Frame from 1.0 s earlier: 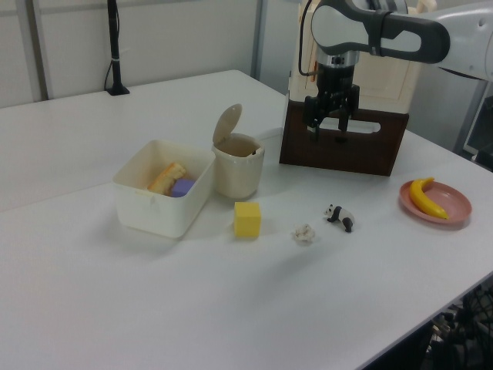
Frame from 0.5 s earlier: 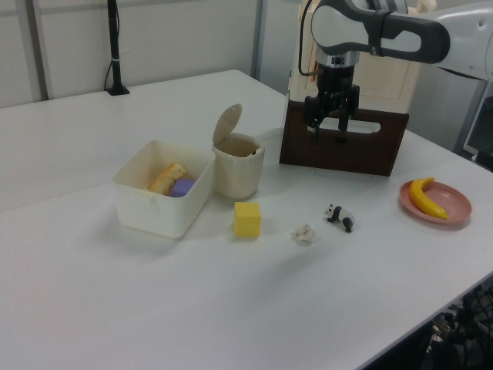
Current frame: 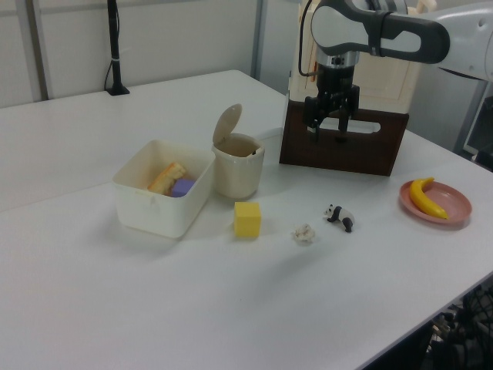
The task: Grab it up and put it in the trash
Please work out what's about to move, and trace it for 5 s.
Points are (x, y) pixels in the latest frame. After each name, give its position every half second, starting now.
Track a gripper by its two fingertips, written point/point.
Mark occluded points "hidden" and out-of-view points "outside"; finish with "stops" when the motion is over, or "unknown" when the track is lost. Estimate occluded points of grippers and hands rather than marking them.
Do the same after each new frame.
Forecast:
crumpled white paper ball: (304, 234) (304, 234) (304, 234) (304, 234) (304, 234) (304, 234) (308, 228) (305, 174) (288, 126) hidden hidden
gripper: (342, 131)/(315, 141) (338, 132)/(312, 142) (335, 135)/(309, 145) (334, 157)/(309, 168) (332, 185)/(309, 199) (316, 224)/(297, 242) (310, 230)/(303, 236) (306, 173)/(302, 175) (277, 120)/(273, 120) (261, 127)/(242, 128) (287, 135)/(256, 139)

